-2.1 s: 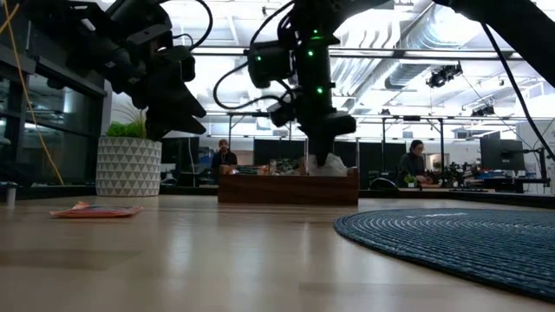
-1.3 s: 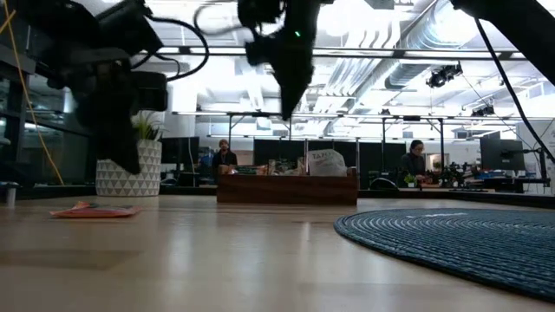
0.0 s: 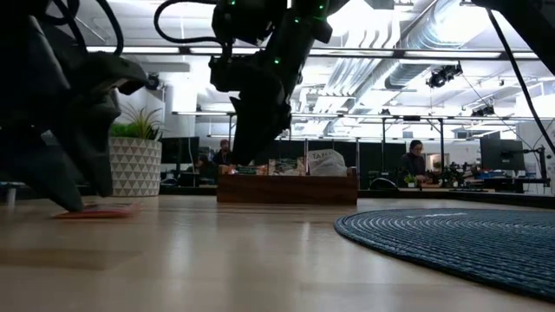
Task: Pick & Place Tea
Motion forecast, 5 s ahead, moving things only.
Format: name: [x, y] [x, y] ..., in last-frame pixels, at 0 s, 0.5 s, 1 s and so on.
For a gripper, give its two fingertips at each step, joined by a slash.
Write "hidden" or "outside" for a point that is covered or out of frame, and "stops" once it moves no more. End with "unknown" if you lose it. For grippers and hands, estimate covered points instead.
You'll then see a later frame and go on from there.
red tea packet: [97, 211] [95, 210] [129, 207] [135, 207] [139, 207] [140, 207] [140, 207] [181, 189] [222, 171] [263, 153] [265, 136]
robot's left gripper: [72, 198]/[103, 181] [50, 222]/[67, 217] [94, 216]/[83, 222] [104, 213]/[86, 221] [106, 213]/[89, 221] [110, 211]/[94, 219] [114, 210]/[99, 218] [117, 198]/[104, 205] [144, 132]/[142, 132] [212, 81]/[214, 68] [226, 73]/[228, 60]
robot's right gripper: [235, 161]/[242, 164] [243, 156]/[249, 166] [200, 137]/[219, 153] [189, 171]/[212, 187] [175, 191]/[199, 210] [156, 194]/[181, 216] [161, 203]/[177, 217] [177, 217]/[177, 217] [227, 203]/[227, 203] [275, 131]/[275, 131] [277, 92]/[277, 92]

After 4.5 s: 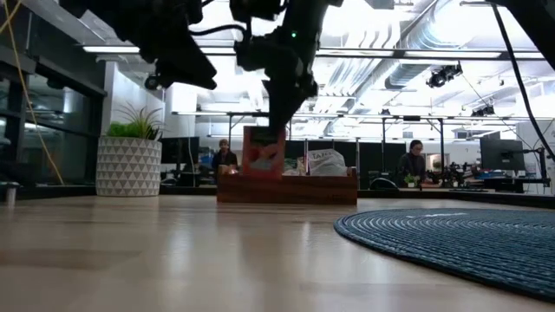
red tea packet: [263, 153] [265, 136] [266, 119] [264, 112] [259, 119] [258, 104] [251, 91] [255, 98] [257, 71] [252, 36] [249, 28]
robot's left gripper: [212, 81]/[214, 68] [226, 73]/[228, 60] [229, 80]/[233, 69] [228, 82]/[233, 72] [211, 79]/[215, 72] [217, 46]/[220, 36] [233, 13]/outside outside [211, 28]/[214, 18] [223, 27]/[226, 16] [244, 22]/[246, 8]
robot's right gripper: [275, 131]/[275, 131] [277, 92]/[277, 92] [274, 84]/[274, 84] [273, 85]/[273, 85] [272, 91]/[272, 91] [271, 83]/[271, 83] [265, 73]/[265, 73] [258, 78]/[258, 78] [268, 65]/[268, 65] [266, 17]/[266, 17] [264, 13]/[264, 13]

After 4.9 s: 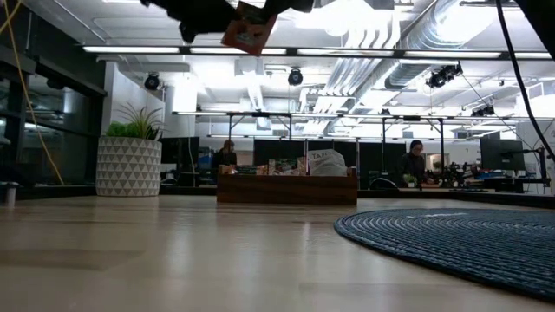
red tea packet: [249, 29] [249, 27] [245, 33] [252, 24] [258, 17] [259, 20] [259, 34] [250, 96] [242, 144] [243, 161] [244, 167]
robot's left gripper: [238, 23]/[240, 9] [249, 25]/[251, 17] [247, 27]/[247, 27] [250, 26]/[250, 26] [258, 12]/[258, 12] [259, 6]/[259, 6] [248, 27]/[252, 17] [196, 42]/[200, 29] [171, 51]/[175, 37] stops
robot's right gripper: [264, 14]/[264, 14] [264, 14]/[264, 14] [269, 22]/[269, 22] [279, 15]/[282, 22] outside/[272, 6] [269, 5]/[269, 6] [272, 15]/[272, 15] [251, 79]/[251, 79] [247, 133]/[247, 133] [249, 145]/[249, 145] [248, 146]/[248, 146]

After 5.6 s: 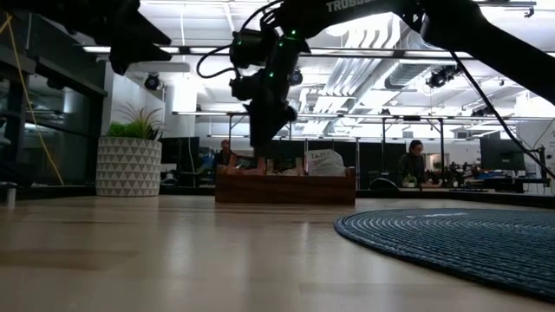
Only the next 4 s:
robot's left gripper: [170, 48]/[170, 32] [138, 54]/[136, 39] [126, 72]/[123, 54] [149, 73]/[145, 53] [150, 74]/[149, 56] [150, 85]/[149, 70] [150, 87]/[149, 73] stops
robot's right gripper: [250, 145]/[257, 147] [260, 76]/[264, 82] [285, 73]/[286, 74] [352, 43]/[352, 43] [397, 49]/[397, 49] [410, 72]/[410, 72] [427, 83]/[427, 83] [436, 90]/[436, 90] [432, 94]/[432, 94]

